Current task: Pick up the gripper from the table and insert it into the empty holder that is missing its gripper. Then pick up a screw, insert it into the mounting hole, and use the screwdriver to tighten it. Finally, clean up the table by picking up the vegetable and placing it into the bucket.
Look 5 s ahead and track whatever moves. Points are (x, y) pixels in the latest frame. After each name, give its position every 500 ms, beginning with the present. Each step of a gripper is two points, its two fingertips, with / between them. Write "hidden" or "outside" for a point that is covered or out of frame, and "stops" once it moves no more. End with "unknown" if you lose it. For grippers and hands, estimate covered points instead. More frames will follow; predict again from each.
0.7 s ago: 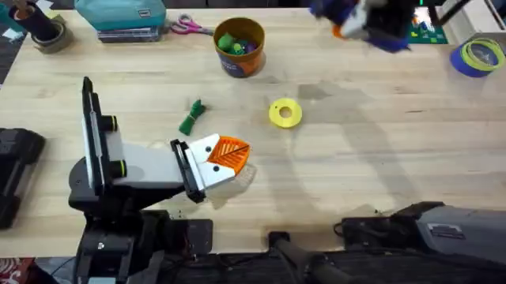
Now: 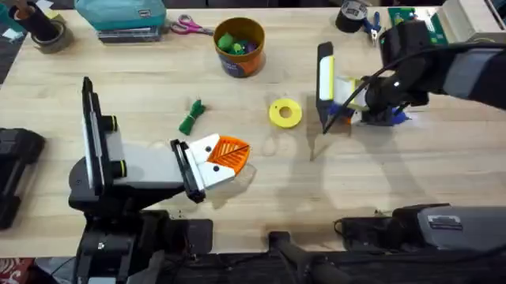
green toy vegetable: (192, 118) (192, 118) (192, 118) (192, 118) (192, 118) (192, 118) (192, 118) (192, 118) (188, 106) hidden (229, 15)
robot's left gripper: (249, 148)/(249, 148) (250, 148)/(250, 148) (233, 120)/(257, 158) (184, 91)/(223, 104) (153, 80)/(197, 87) (164, 99)/(200, 110) (174, 111)/(204, 122) (183, 116)/(197, 121) (189, 108)/(189, 108) (183, 12)/(183, 12) (228, 13)/(228, 13)
robot's right gripper: (351, 112)/(351, 112) (350, 122)/(353, 89) (349, 70)/(379, 32) (370, 61)/(418, 40) (374, 85)/(422, 66) (373, 93)/(419, 74) stops

